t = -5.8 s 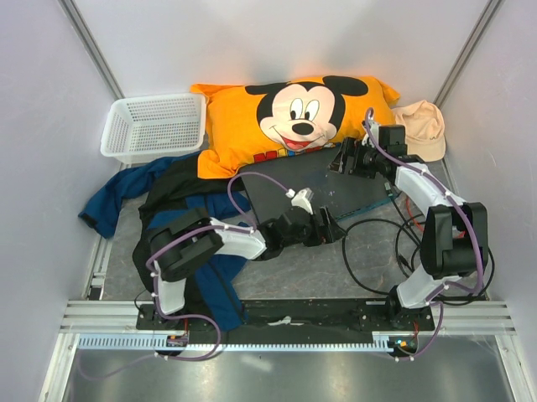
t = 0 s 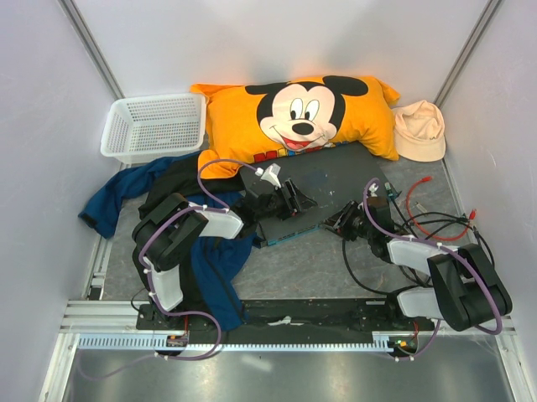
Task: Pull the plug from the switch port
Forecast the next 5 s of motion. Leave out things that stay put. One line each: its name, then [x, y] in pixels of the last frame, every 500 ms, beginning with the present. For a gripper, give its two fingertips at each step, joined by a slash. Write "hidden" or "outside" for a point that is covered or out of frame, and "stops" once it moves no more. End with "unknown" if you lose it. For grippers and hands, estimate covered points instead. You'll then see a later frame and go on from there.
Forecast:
robot's right gripper: [322, 223]/[326, 227] [321, 235]/[326, 238] [317, 226]/[325, 232] [319, 226]/[324, 231] [318, 226]/[320, 228] [320, 229]/[320, 229] [319, 232]/[319, 232] [315, 278]/[315, 278] [320, 250]/[333, 258] [321, 225]/[328, 232] [320, 226]/[323, 231]

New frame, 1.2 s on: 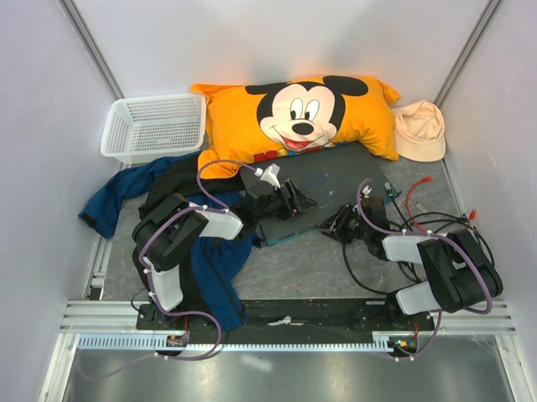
robot's right gripper: [318, 227]/[323, 231] [318, 226]/[323, 231] [319, 227]/[319, 227] [320, 230]/[320, 230] [319, 234]/[319, 234] [318, 283]/[319, 283] [326, 239]/[335, 245] [321, 225]/[327, 232] [319, 225]/[320, 228] [318, 226]/[318, 226] [322, 248]/[322, 248]

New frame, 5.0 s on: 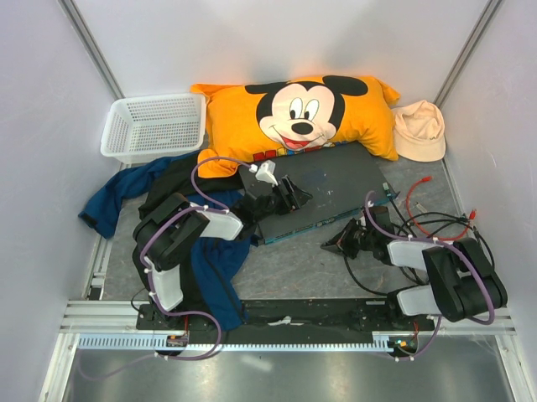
dark grey network switch: [315, 189] [315, 189] [316, 190] [317, 190] [319, 191] [320, 192] [321, 192] [323, 193] [324, 194] stops
black cable with plug: [411, 254] [411, 254] [412, 254] [413, 255] [414, 256] [415, 256] [416, 257] [417, 258] stops
robot's left gripper: [298, 201]/[311, 197] [299, 201]/[313, 198] [297, 206]/[311, 203] [299, 205]/[313, 202] [299, 205]/[313, 202] [299, 205]/[313, 202] [300, 205]/[314, 203] [301, 204]/[315, 202] [301, 205]/[313, 202] [308, 206]/[318, 203] [302, 204]/[312, 201]
robot's right gripper: [323, 247]/[323, 247] [321, 229]/[334, 238] [321, 220]/[327, 229] [321, 224]/[324, 229] [320, 229]/[323, 234] [320, 223]/[324, 229] [321, 225]/[325, 230] [316, 224]/[319, 228] [313, 221]/[314, 224] [307, 222]/[307, 222] [307, 225]/[307, 225]

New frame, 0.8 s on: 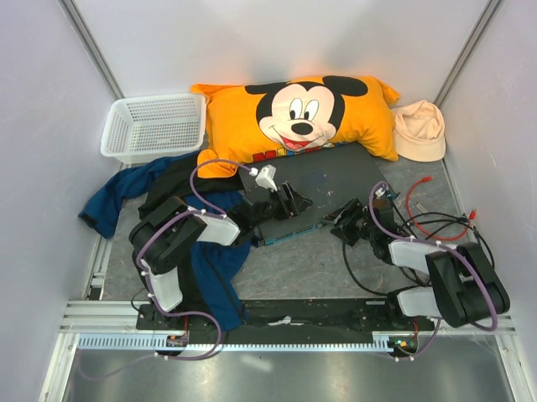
dark grey network switch: [315, 189] [317, 190] [318, 191] [319, 191] [321, 192] [322, 193] [323, 193] [325, 194] [326, 195] stops
black cable with plug: [411, 254] [412, 255] [413, 255] [414, 256] [415, 257] [416, 258] [417, 259] [418, 259] stops
robot's left gripper: [297, 206]/[311, 203] [299, 205]/[313, 202] [299, 205]/[313, 202] [299, 205]/[313, 202] [300, 205]/[313, 202] [300, 205]/[314, 203] [300, 203]/[314, 200] [307, 206]/[317, 203] [307, 205]/[316, 202] [292, 204]/[303, 201] [255, 168]/[271, 169]
robot's right gripper: [322, 219]/[331, 230] [321, 221]/[323, 226] [321, 227]/[324, 232] [319, 228]/[323, 233] [320, 224]/[324, 230] [319, 224]/[323, 230] [312, 221]/[316, 227] [309, 221]/[310, 223] [307, 223]/[307, 223] [313, 255]/[313, 255] [320, 213]/[334, 215]

